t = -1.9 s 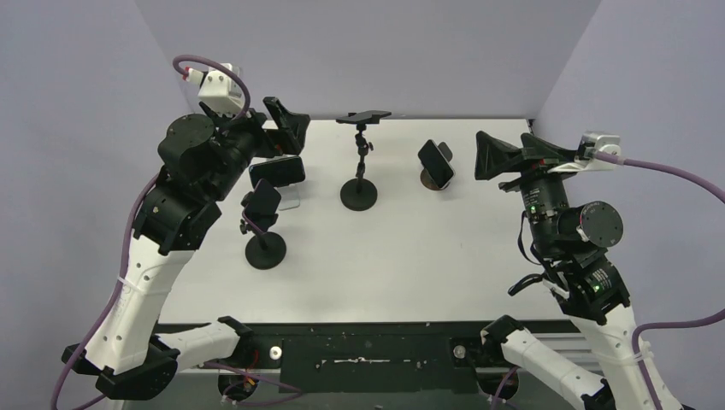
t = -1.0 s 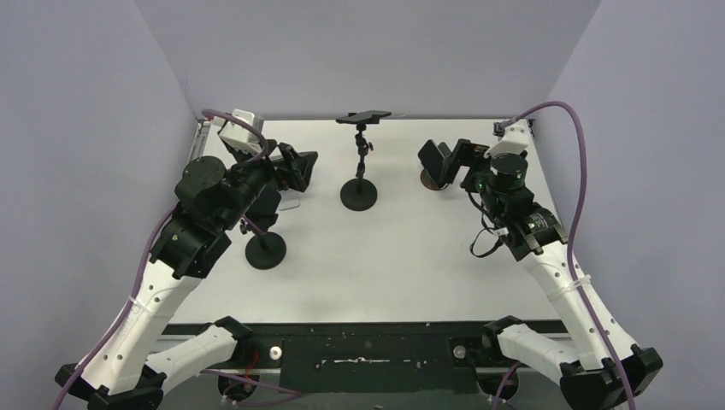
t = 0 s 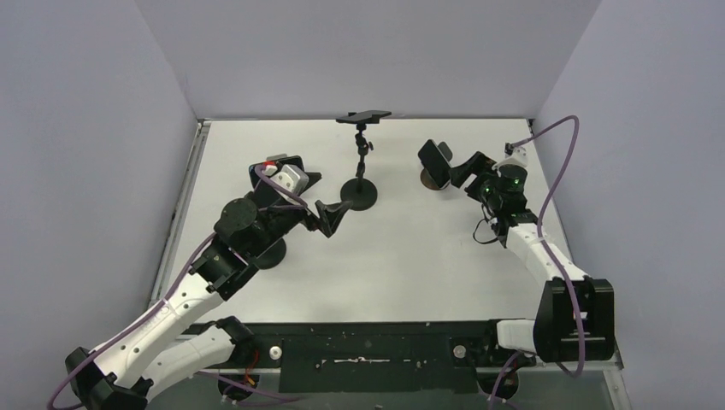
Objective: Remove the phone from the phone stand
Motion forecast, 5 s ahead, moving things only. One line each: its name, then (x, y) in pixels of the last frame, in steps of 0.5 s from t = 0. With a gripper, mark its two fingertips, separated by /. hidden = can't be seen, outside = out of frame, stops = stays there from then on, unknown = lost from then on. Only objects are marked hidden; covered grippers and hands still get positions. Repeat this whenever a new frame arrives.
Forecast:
black smartphone: (435, 163) (435, 163) (435, 163) (435, 163) (436, 163) (437, 162) (439, 160) (448, 146) (433, 160) (432, 165) (430, 167)
robot's left gripper: (321, 175)/(351, 200) (324, 183)/(352, 210) (323, 183)/(351, 210) (323, 183)/(351, 211) (323, 184)/(351, 211) (322, 184)/(350, 211) (322, 184)/(350, 212) (323, 186)/(351, 213) (334, 184)/(359, 203) (350, 175)/(365, 189) (373, 176)/(387, 186)
robot's right gripper: (452, 171)/(473, 182) (449, 174)/(465, 181) (446, 174)/(456, 177) (446, 172)/(453, 174) (447, 173)/(450, 174) (446, 173)/(449, 173) (449, 168)/(451, 168) (458, 159)/(460, 160) (448, 173)/(450, 173) (449, 188)/(450, 187) (451, 190)/(450, 189)

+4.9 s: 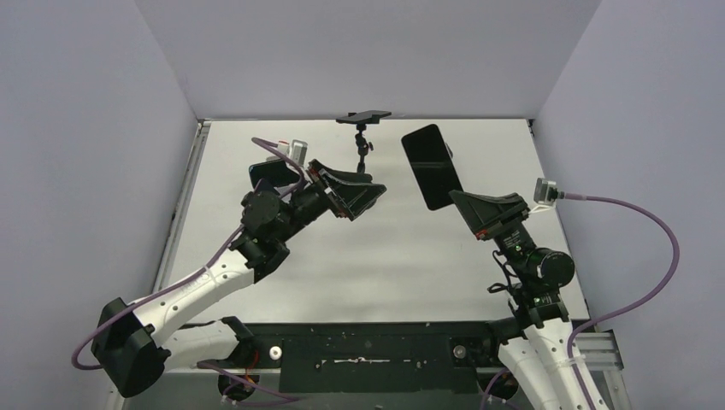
black smartphone: (432, 167) (421, 167) (412, 168) (405, 171) (404, 175) (390, 192) (382, 220) (381, 229) (381, 230) stops
robot's left gripper: (371, 175)/(384, 185) (388, 162)/(400, 172) (398, 160)/(405, 167) (401, 163)/(403, 166) (402, 166)/(403, 167) (386, 188)/(387, 189) (378, 215)/(379, 217) (381, 223)/(381, 225) (381, 221)/(381, 223) (378, 225)/(379, 227) (377, 227)/(377, 229)
robot's right gripper: (451, 190)/(451, 189) (443, 188)/(442, 188) (433, 190)/(432, 190) (426, 192)/(425, 191) (422, 194)/(421, 189) (412, 206)/(420, 190) (408, 228)/(410, 204) (398, 232)/(397, 218) (382, 247)/(379, 238) stops

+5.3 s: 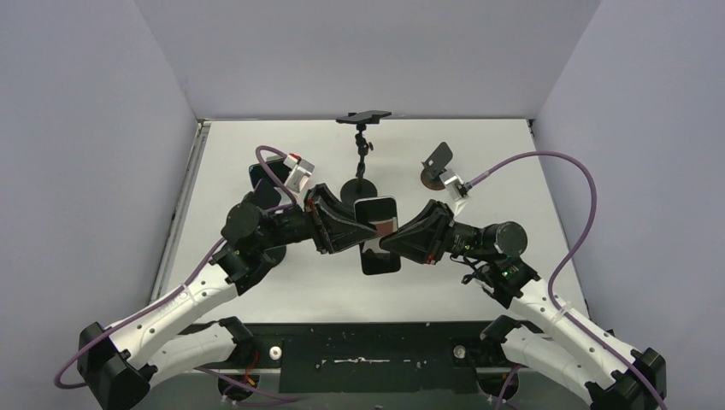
black smartphone: (377, 236) (376, 222) (369, 232) (363, 241) stops
robot's left gripper: (377, 224)/(377, 230) (328, 191)/(347, 217) (278, 195)/(313, 212) (276, 198)/(312, 215) (276, 198)/(311, 214) (277, 198)/(313, 214) (279, 198)/(314, 215) (280, 198)/(315, 215) (283, 198)/(318, 216) stops
robot's right gripper: (381, 242)/(380, 240) (378, 228)/(379, 227) (370, 246)/(372, 247) (364, 249)/(366, 250) (358, 244)/(363, 247) (362, 245)/(370, 250) (369, 240)/(378, 245) (376, 241)/(384, 246) (420, 195)/(438, 201) (449, 186)/(463, 196) (446, 160)/(458, 166)

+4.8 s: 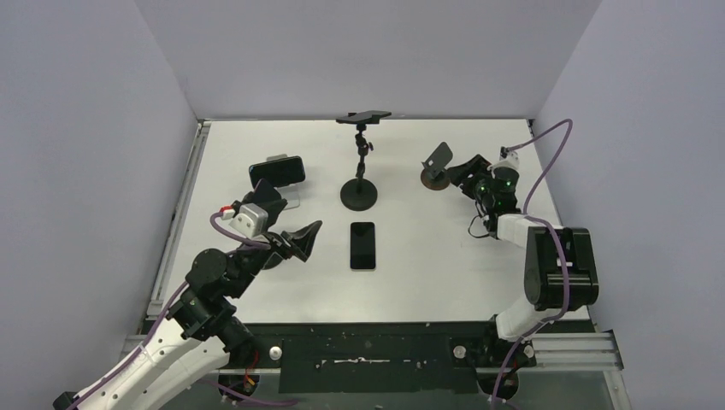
small phone stand with round wooden base: (436, 167) (436, 167) (430, 162) (415, 160) (421, 158) (427, 159) stops
robot's left gripper: (287, 199)/(320, 219) (289, 199)/(322, 220) (289, 199)/(322, 220) (294, 200)/(325, 222) (297, 200)/(328, 222) stops
robot's right gripper: (450, 170)/(462, 178) (443, 155)/(451, 158) (436, 150)/(438, 150) (415, 149)/(416, 149) (421, 148)/(421, 147) (430, 155)/(439, 150) (431, 151)/(452, 147) (414, 159)/(441, 166) (416, 159)/(440, 166) (422, 169)/(440, 174) (431, 169)/(449, 173)

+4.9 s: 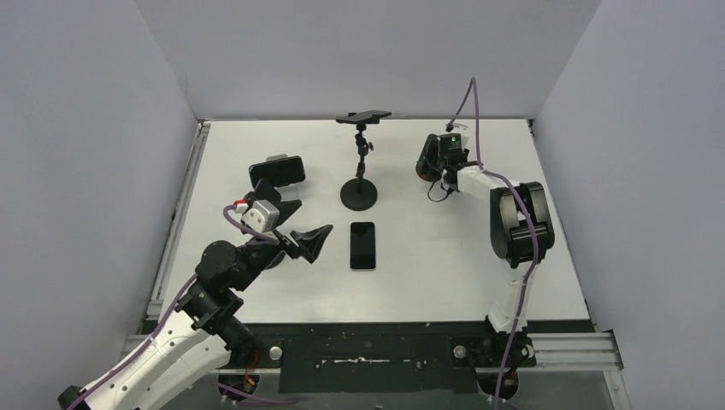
robot's left gripper: (301, 201)/(331, 224) (301, 201)/(331, 223) (301, 201)/(331, 223) (294, 198)/(325, 217) (273, 187)/(308, 191) (246, 202)/(284, 191) (229, 230)/(264, 215) (245, 234)/(265, 225) (251, 229)/(261, 223) (253, 225)/(261, 220) (257, 220)/(262, 217)
robot's right gripper: (429, 169)/(447, 173) (438, 170)/(457, 174) (437, 171)/(458, 175) (428, 155)/(456, 159) (422, 196)/(446, 199) (405, 212)/(425, 210) (399, 216)/(418, 213) (397, 217)/(416, 214) stops

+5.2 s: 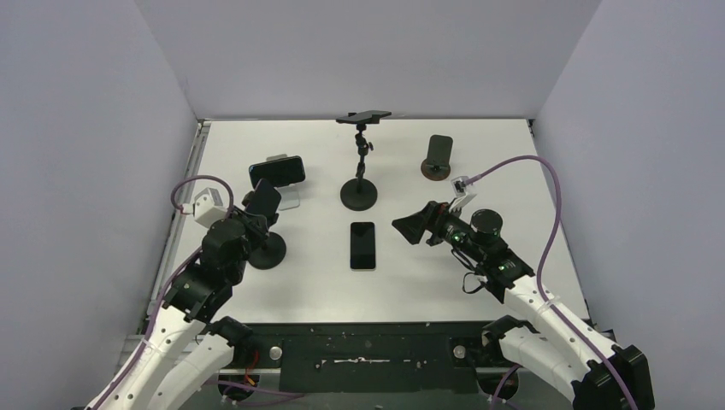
black clamp stand with round base: (263, 234) (263, 234) (284, 238) (309, 242) (318, 245) (323, 250) stops
dark smartphone with purple edge: (262, 205) (262, 205) (287, 212) (317, 219) (329, 226) (336, 232) (343, 238) stops
robot's left gripper: (257, 220)/(262, 217) (260, 216)/(263, 214) (278, 215)/(281, 215) (305, 219)/(307, 219) (319, 229)/(321, 230) (321, 237)/(322, 237) (317, 230)/(325, 233) (300, 221)/(319, 224) (307, 230)/(320, 234) (318, 233)/(321, 233) (321, 228)/(323, 229)
robot's right gripper: (393, 222)/(414, 218) (393, 221)/(414, 217) (395, 211)/(418, 204) (395, 219)/(417, 208) (376, 231)/(391, 218) (359, 230)/(372, 221) (358, 228)/(371, 220) (357, 225)/(371, 217) (353, 220)/(363, 215) (353, 222)/(363, 216) (359, 236)/(377, 211)

